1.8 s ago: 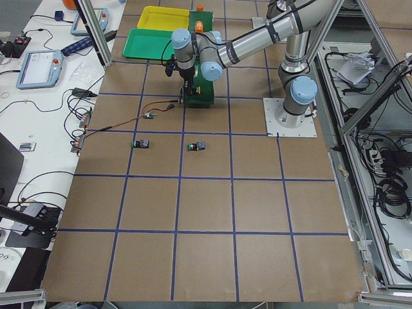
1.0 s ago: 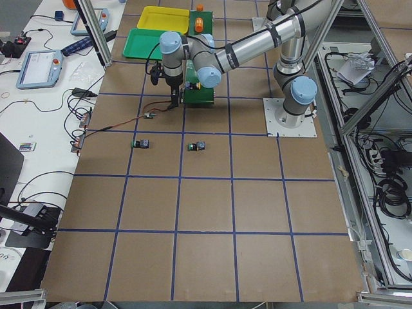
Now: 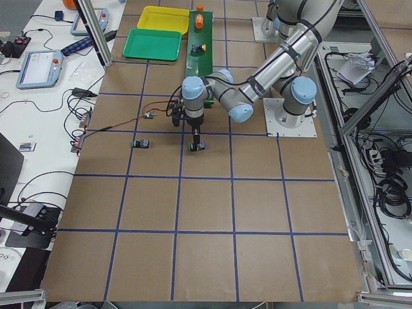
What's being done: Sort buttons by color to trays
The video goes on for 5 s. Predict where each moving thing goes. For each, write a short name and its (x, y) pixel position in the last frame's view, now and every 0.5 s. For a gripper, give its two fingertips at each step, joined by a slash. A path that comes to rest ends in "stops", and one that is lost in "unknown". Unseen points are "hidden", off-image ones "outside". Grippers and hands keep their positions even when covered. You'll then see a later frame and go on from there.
yellow push button: (199, 48) (199, 46) (199, 44) (199, 42) (199, 40) hidden hidden hidden hidden (171, 17) (168, 19)
yellow push button: hidden hidden hidden (194, 73) (194, 71) (194, 68) (194, 65) (194, 63) hidden hidden hidden
green push button: (196, 146) (196, 146) (196, 146) (196, 146) (191, 136) (188, 122) (186, 106) (185, 91) (186, 86) (187, 81) (189, 81)
orange cylinder: (199, 21) (199, 20) (199, 18) (199, 16) (199, 14) (199, 12) (199, 11) (199, 9) (196, 8) (193, 8) (192, 8)
robot's left gripper: (197, 144)/(196, 128) (200, 149)/(200, 134) (200, 152)/(199, 137) (198, 151)/(198, 143) (192, 142)/(193, 135) (183, 114)/(184, 107) (183, 100)/(185, 94) (185, 96)/(186, 90) (184, 95)/(185, 89) (189, 85)/(186, 79) (193, 86)/(187, 82)
robot's right gripper: outside outside (199, 4)/outside (194, 12)/(194, 4) (195, 27)/(195, 19) (196, 36)/(195, 28) (197, 39)/(195, 31) (195, 38)/(194, 35) (187, 33)/(186, 30) (172, 22)/(172, 19) (164, 18)/(163, 15)

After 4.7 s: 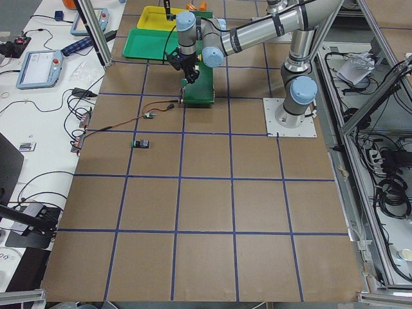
yellow push button: (171, 17) (166, 20) (162, 24) stops
green push button: (188, 79) (189, 82) (191, 85) (191, 85) (192, 83) (192, 80) (192, 77) (192, 74) (192, 72) (193, 69) (193, 67)
robot's left gripper: (192, 83)/(187, 79) (193, 89)/(186, 86) (196, 89)/(189, 85) (197, 88)/(184, 79) (187, 95)/(177, 83) (177, 113)/(172, 99) (163, 122)/(163, 108) (151, 131)/(154, 116) (143, 143)/(147, 128) (140, 150)/(145, 135) (142, 151)/(146, 137)
robot's right gripper: (168, 19)/(167, 16) (164, 19)/(163, 15) (168, 19)/(166, 11) (181, 21)/(179, 13) (194, 28)/(193, 20) (198, 31)/(197, 23) (199, 29)/(198, 20) (201, 30)/(200, 21) (199, 31)/(197, 22) (195, 34)/(194, 26) (194, 37)/(193, 29)

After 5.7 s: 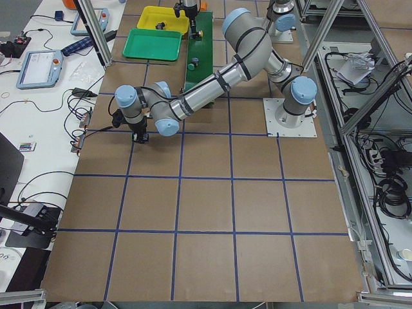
yellow push button: (196, 34) (184, 26) (172, 18) (168, 18) stops
green push button: (140, 137) (154, 117) (168, 97) (178, 88) (187, 84) (193, 88) (195, 89) (197, 90) (197, 88) (197, 85) (198, 82)
robot's left gripper: (143, 144)/(145, 137) (151, 120)/(153, 113) (173, 99)/(175, 93) (185, 90)/(187, 84) (189, 90)/(191, 84) (195, 94)/(197, 88) (199, 95)/(200, 89) (196, 97)/(200, 84) (194, 86)/(198, 72) (189, 72)/(194, 58) (196, 64)/(201, 51)
robot's right gripper: (194, 39)/(193, 33) (183, 32)/(183, 29) (168, 21)/(168, 18) (167, 18)/(166, 15) (168, 17)/(165, 11) (175, 17)/(172, 11) (191, 24)/(187, 17) (203, 30)/(196, 23) (208, 31)/(197, 26) (205, 31)/(192, 28) (201, 35)/(188, 31)

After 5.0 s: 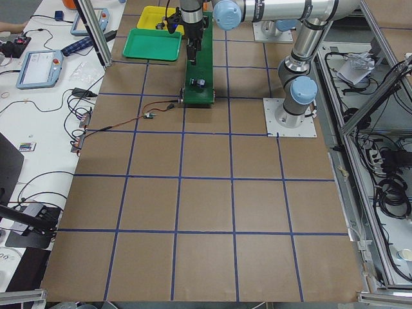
green push button: hidden hidden hidden (186, 34) (173, 29) (167, 39) stops
green push button: (198, 82) (198, 80) (198, 77) (198, 74) (198, 72) (198, 69) (198, 67) (198, 64) (198, 62) (198, 60) (198, 58)
robot's right gripper: (201, 35)/(188, 31) (202, 38)/(191, 36) (200, 39)/(194, 38) (188, 34)/(182, 32) (174, 29)/(168, 27) (176, 27)/(164, 23) (181, 22)/(170, 18) (190, 19)/(181, 14) (199, 21)/(194, 14) stops

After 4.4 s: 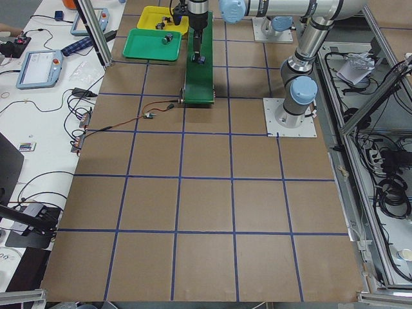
green push button: (198, 60) (198, 58) (198, 56) (198, 53) (198, 51) (198, 49) (198, 47) (198, 44) (198, 42) (198, 40) (198, 38)
robot's left gripper: (197, 57)/(199, 45) (197, 58)/(199, 45) (195, 59)/(197, 46) (195, 59)/(197, 47) (195, 60)/(197, 47) (193, 60)/(195, 48) (192, 63)/(194, 50) (190, 64)/(192, 52) (188, 66)/(190, 53) stops
robot's right gripper: (200, 24)/(199, 16) (198, 23)/(197, 15) (194, 21)/(193, 12) (194, 22)/(193, 13) (195, 23)/(194, 14) (196, 24)/(195, 15) (198, 26)/(197, 18) (199, 28)/(198, 20) (199, 28)/(198, 20) (199, 29)/(199, 21) (200, 33)/(200, 25)

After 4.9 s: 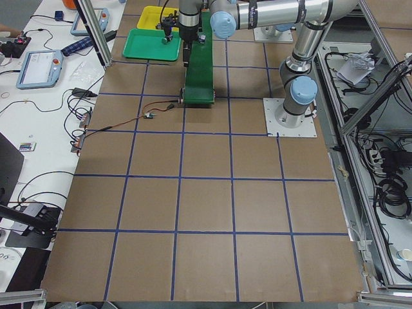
green push button: (198, 39) (198, 37) (198, 35) (198, 33) hidden hidden (164, 23) (159, 30) (151, 41) stops
robot's right gripper: (200, 32)/(200, 24) (200, 33)/(200, 25) (202, 36)/(202, 28) (202, 38)/(202, 31) (197, 35)/(198, 31) (180, 27)/(180, 23) (165, 20)/(166, 16) (163, 21)/(164, 12) (169, 14)/(169, 4) outside outside

